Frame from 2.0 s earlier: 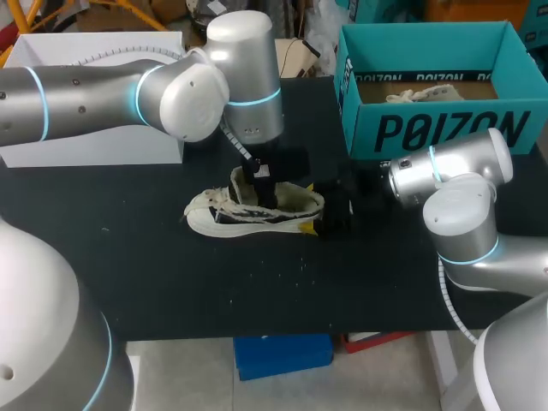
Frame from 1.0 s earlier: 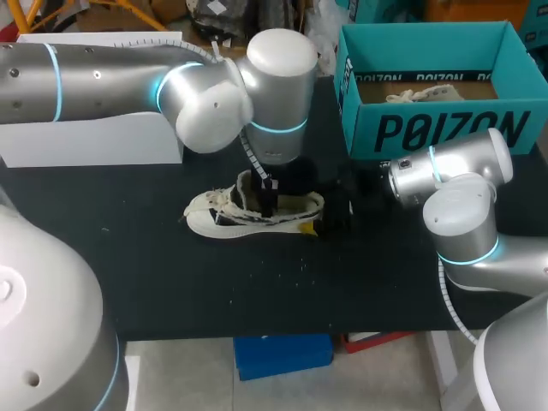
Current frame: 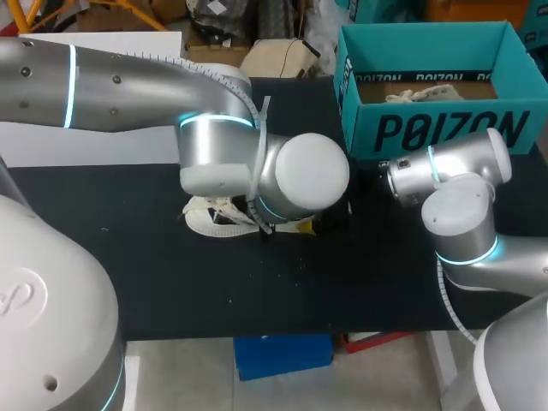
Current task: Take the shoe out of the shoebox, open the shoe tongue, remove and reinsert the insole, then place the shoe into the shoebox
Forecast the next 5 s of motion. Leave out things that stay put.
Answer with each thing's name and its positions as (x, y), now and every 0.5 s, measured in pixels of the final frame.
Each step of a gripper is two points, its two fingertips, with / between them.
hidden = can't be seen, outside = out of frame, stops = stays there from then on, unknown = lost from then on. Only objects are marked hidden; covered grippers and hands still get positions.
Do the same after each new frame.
blue and white insole: hidden hidden hidden hidden (260, 209) (264, 207) (272, 205) (283, 203) (321, 186) (346, 158) (353, 144)
robot's left gripper: (252, 210)/(253, 216) (251, 213)/(251, 213) (260, 215)/(260, 215) (258, 206)/(258, 207) (270, 193)/(270, 210) (282, 193)/(281, 206) (296, 192)/(295, 202) (308, 198)/(308, 201) (347, 175)/(347, 178) (375, 130)/(376, 133) (367, 123)/(367, 126)

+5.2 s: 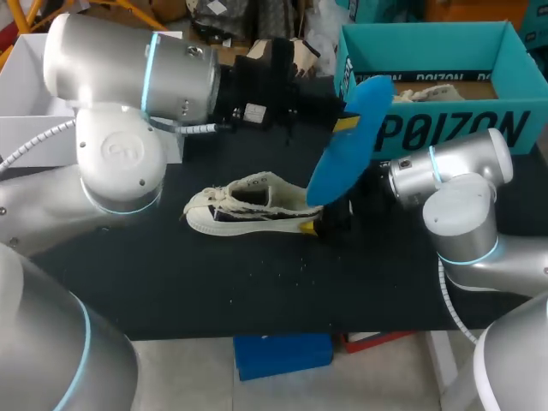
blue and white insole: (350, 142) (342, 127) (334, 112) (348, 90) (359, 81) stops
robot's left gripper: (357, 115)/(358, 117) (333, 99)/(333, 100) (324, 77)/(324, 79) (341, 50)/(341, 51) (350, 45)/(349, 47) stops
robot's right gripper: (298, 227)/(299, 200) (298, 227)/(299, 200) (298, 227)/(299, 200) (298, 227)/(299, 200) (307, 229)/(306, 197) (328, 216)/(324, 183) (323, 215)/(318, 182) (317, 216)/(313, 183) (312, 219)/(308, 186) (309, 219)/(305, 186) (305, 220)/(302, 187)

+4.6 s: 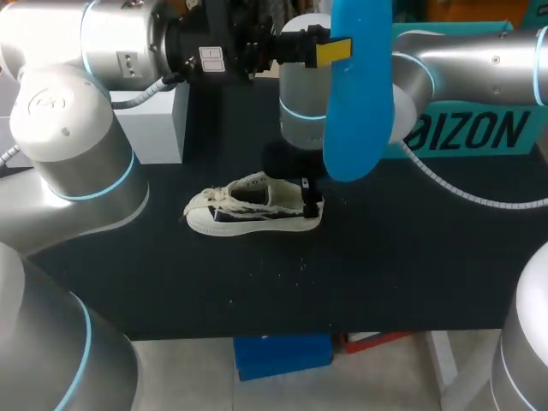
robot's right gripper: (308, 219)/(304, 186) (306, 218)/(304, 185) (318, 214)/(317, 182) (320, 220)/(320, 188) (322, 224)/(322, 192) (324, 225)/(325, 193) (323, 201)/(318, 166) (302, 184)/(291, 150) (286, 184)/(275, 152) (270, 183)/(263, 165) (270, 193)/(267, 179)

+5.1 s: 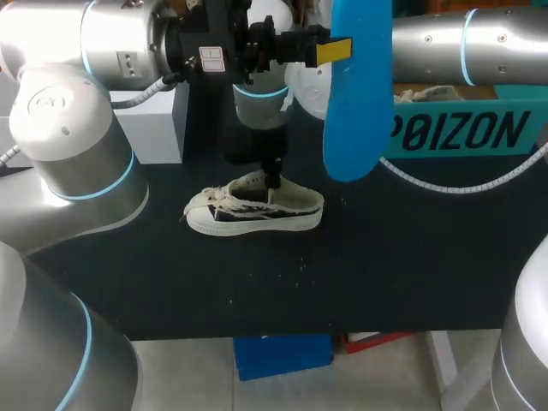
black and cream canvas shoe: (254, 206) (255, 202) (260, 197) (268, 175) (277, 158) (282, 167) (278, 183) (282, 194) stops
robot's right gripper: (270, 193)/(268, 183) (269, 191)/(269, 190) (272, 181)/(272, 181) (298, 132)/(298, 131) (291, 146)/(292, 146) (300, 161)/(301, 161) (293, 178)/(294, 178) (294, 192)/(295, 191) (274, 165)/(307, 168) (275, 140)/(315, 151) (290, 131)/(322, 151)

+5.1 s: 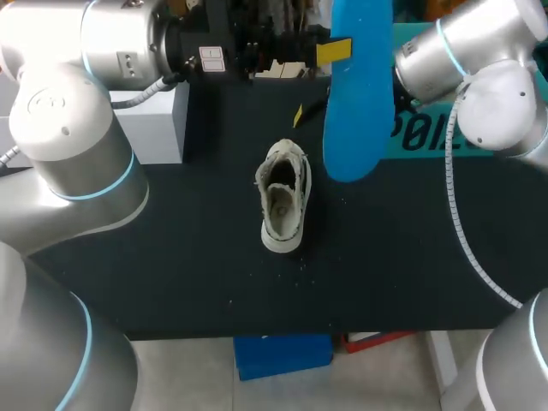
blue and white insole: (359, 80) (357, 89) (352, 99) (353, 122) (350, 153) (342, 181) (333, 197) (328, 210) (308, 217) (294, 189) (295, 175)
robot's left gripper: (350, 45)/(350, 46) (351, 48)/(350, 50) (353, 81)/(353, 84) (359, 96)/(359, 99) (354, 164)/(354, 167) (346, 197)/(346, 199) (328, 218)/(328, 221) (327, 237)/(326, 238) (309, 249)/(309, 250) (295, 220)/(294, 221) (288, 191)/(287, 192)
robot's right gripper: (294, 126)/(325, 150) (309, 115)/(326, 144) (318, 119)/(321, 148) stops

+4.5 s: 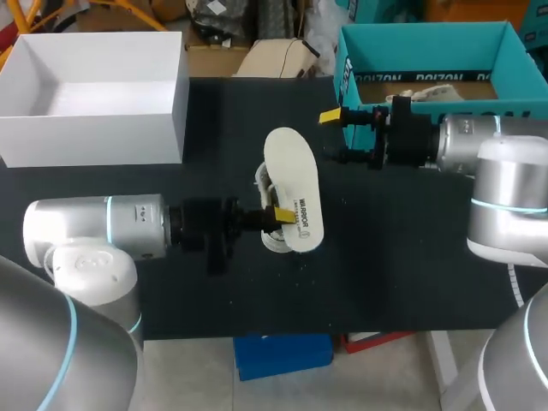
blue and white insole: (294, 189) (295, 175) (296, 161) (296, 158) (295, 158) (295, 155) (295, 154) (295, 157) stops
robot's left gripper: (295, 220)/(294, 221) (288, 191)/(287, 192) (292, 186)/(291, 187) (291, 186)/(291, 187) (291, 186)/(290, 187) (291, 186)/(290, 187) (291, 186)/(290, 187) (291, 186)/(290, 187) (291, 186)/(290, 187) (283, 163)/(275, 177) (290, 153)/(261, 180)
robot's right gripper: (319, 120)/(320, 149) (319, 120)/(320, 149) (313, 125)/(314, 154) (308, 135)/(310, 162) (295, 148)/(297, 163) (287, 147)/(289, 159) (288, 150)/(289, 156) (294, 148)/(295, 155) (296, 153)/(296, 154) stops

